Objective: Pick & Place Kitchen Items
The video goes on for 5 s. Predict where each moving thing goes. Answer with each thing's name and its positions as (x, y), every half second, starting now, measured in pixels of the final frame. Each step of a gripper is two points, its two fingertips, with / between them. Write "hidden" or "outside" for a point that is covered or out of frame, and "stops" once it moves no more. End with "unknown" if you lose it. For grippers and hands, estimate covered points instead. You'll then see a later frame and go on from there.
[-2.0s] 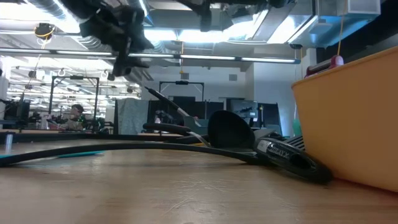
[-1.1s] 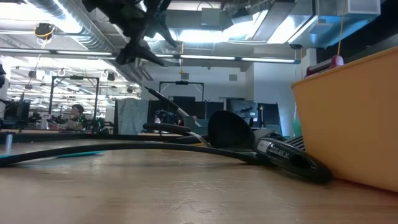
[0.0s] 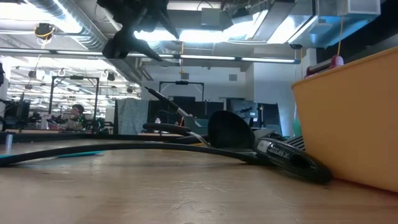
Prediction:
robot's left gripper: (161, 61)/(177, 40) (162, 67)/(178, 47) (165, 73)/(181, 56) (165, 76)/(180, 60) (161, 79)/(176, 64) (160, 79)/(175, 64) (158, 81)/(174, 66) (158, 86)/(175, 71) (158, 83)/(173, 66) (160, 81)/(172, 63) (159, 77)/(168, 62)
robot's right gripper: outside outside outside outside outside outside (393, 108)/(386, 118) (361, 82)/(357, 93) outside outside outside

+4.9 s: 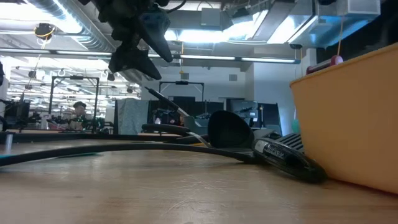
robot's left gripper: (159, 78)/(169, 62) (160, 73)/(168, 59) (158, 59)/(164, 41) (108, 53)/(107, 29) (69, 53)/(69, 33) (36, 30)/outside (3, 80)/(11, 73) (32, 106)/(48, 107) (38, 160)/(57, 170) (39, 169)/(47, 173) (45, 166)/(46, 167)
robot's right gripper: outside outside outside (250, 4)/(250, 9) (206, 9)/(205, 12) (199, 50)/(195, 52) (196, 58)/(193, 60) (209, 16)/(207, 19) outside/(204, 1) outside outside

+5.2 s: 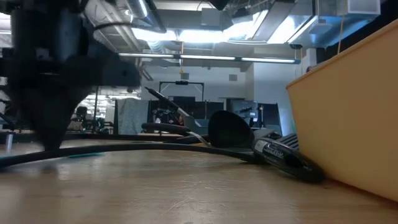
robot's left gripper: (60, 148)/(60, 148) (53, 121)/(53, 121) outside outside outside outside outside outside outside outside/(27, 86) (27, 137)/(54, 121)
robot's right gripper: outside outside (168, 19)/(166, 22) (112, 62)/(111, 64) (82, 96)/(83, 97) (81, 126)/(83, 126) (93, 151)/(95, 150) (102, 160)/(104, 159) (102, 164)/(104, 164) (102, 167)/(104, 167) (101, 167)/(104, 167)

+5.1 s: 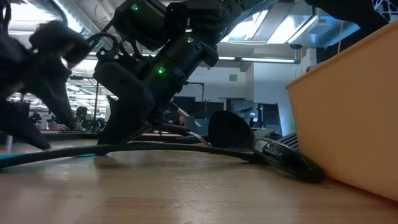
teal toothbrush: (41, 156) (41, 156) (40, 152) (62, 148) (75, 150) (48, 139) (69, 105) (47, 50) hidden hidden hidden
orange plastic bin: (349, 117) (349, 117) (352, 116) (363, 116) (371, 116) stops
black slotted spatula: (289, 156) (289, 156) (291, 155) (302, 152) (310, 152) (305, 152) stops
black utensil with long curved handle: (134, 149) (134, 149) (137, 149) (156, 150) (167, 149) (150, 148) (155, 147) stops
robot's left gripper: (50, 146)/(74, 128) (56, 156)/(79, 138) (77, 159)/(98, 138) (83, 149)/(86, 146) (68, 152)/(68, 152) (78, 130)/(78, 130) (86, 96)/(86, 96) (88, 79)/(88, 79) (90, 29)/(90, 26) (92, 5)/outside (92, 6)/outside
robot's right gripper: (102, 167)/(104, 167) (101, 167)/(103, 166) (99, 166)/(102, 166) (101, 165)/(103, 165) (99, 165)/(102, 165) (100, 140)/(102, 144) (73, 75)/(82, 103) (63, 41)/(67, 61) outside outside outside

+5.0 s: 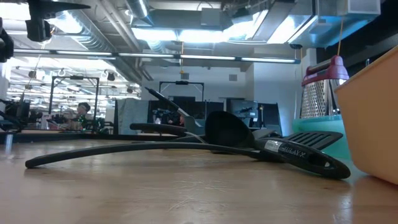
teal toothbrush: hidden hidden (385, 19) (392, 44) hidden hidden hidden hidden hidden hidden hidden
robot's left gripper: (92, 6)/outside (93, 9)/outside (95, 9)/outside (96, 12)/outside (96, 13)/outside (96, 13)/outside (96, 14)/outside (97, 13)/outside (97, 13)/outside (96, 11)/outside outside

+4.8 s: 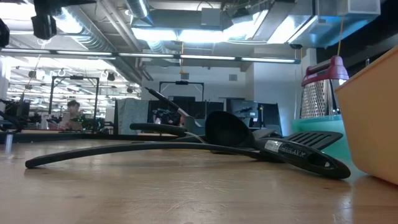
robot's left gripper: (98, 1)/outside outside outside outside (152, 4)/outside (176, 40)/(178, 28) (193, 30)/(195, 19) (192, 29)/(192, 17) (192, 28)/(191, 15) (191, 30)/(191, 18) (191, 31)/(191, 18)
robot's right gripper: outside outside outside outside outside outside outside outside outside (242, 30)/(254, 44) (234, 81)/(250, 89)

